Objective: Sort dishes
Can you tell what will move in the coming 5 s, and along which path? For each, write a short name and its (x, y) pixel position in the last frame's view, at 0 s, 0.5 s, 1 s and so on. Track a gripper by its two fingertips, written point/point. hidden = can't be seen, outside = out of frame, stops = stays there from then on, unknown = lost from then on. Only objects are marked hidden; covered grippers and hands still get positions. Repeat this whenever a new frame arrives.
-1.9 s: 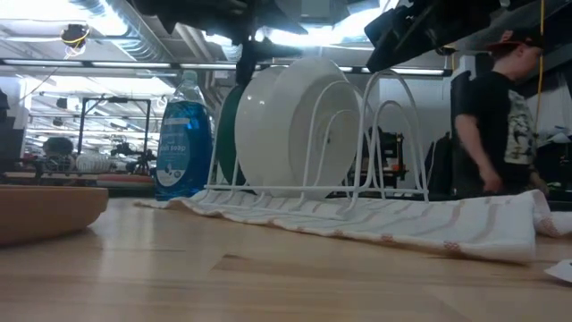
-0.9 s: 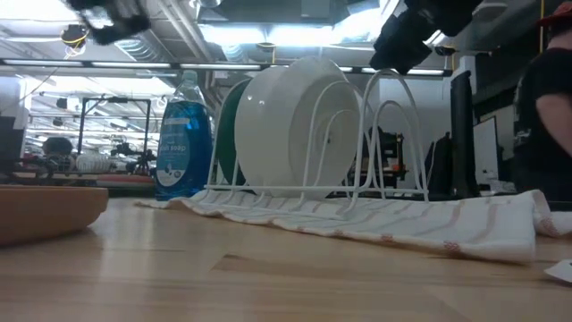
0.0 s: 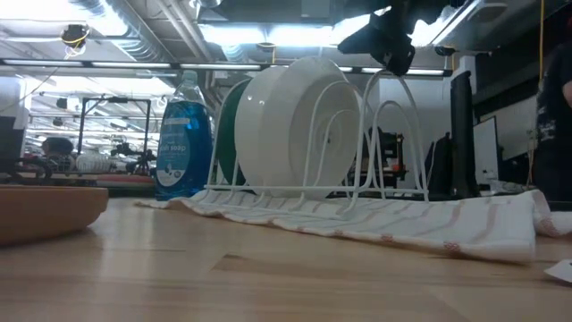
brown plate: (4, 215) (4, 215) (4, 215) (9, 212) (61, 117) (182, 15) (336, 3) (344, 35) (349, 77) (352, 116) (343, 126)
robot's left gripper: outside outside outside outside outside outside outside outside (345, 3)/(345, 3) (356, 67)/(357, 63) (355, 72)/(358, 55)
robot's right gripper: (343, 18)/(340, 50) (305, 17)/(305, 52) outside/(321, 10) outside outside outside outside outside outside outside outside

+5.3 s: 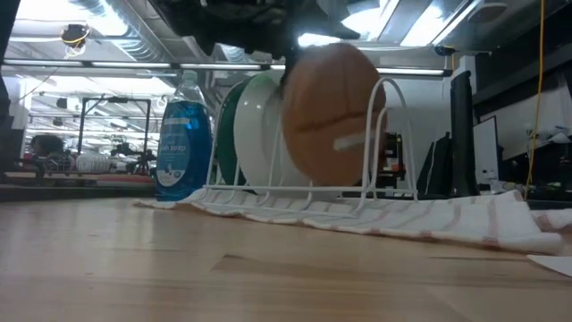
brown plate: (334, 115) (334, 114) (337, 118) (348, 133) (359, 146) (364, 148) stops
robot's left gripper: (352, 53)/(354, 35) (350, 53)/(353, 39) (348, 59)/(354, 38) (345, 66)/(355, 37) (345, 60)/(355, 43) outside outside (153, 60)/(144, 48) (151, 85)/(140, 76) stops
robot's right gripper: outside outside outside outside outside outside outside outside/(476, 14) (499, 16)/(480, 38) (518, 60)/(492, 81) (562, 73)/(519, 93)

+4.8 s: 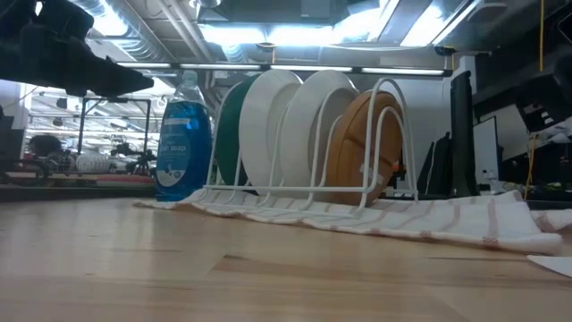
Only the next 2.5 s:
robot's right gripper: (564, 71)/(521, 93) (559, 75)/(517, 92) (558, 82)/(517, 98) (494, 76)/(474, 91) (472, 63)/(459, 80) (474, 54)/(461, 72)

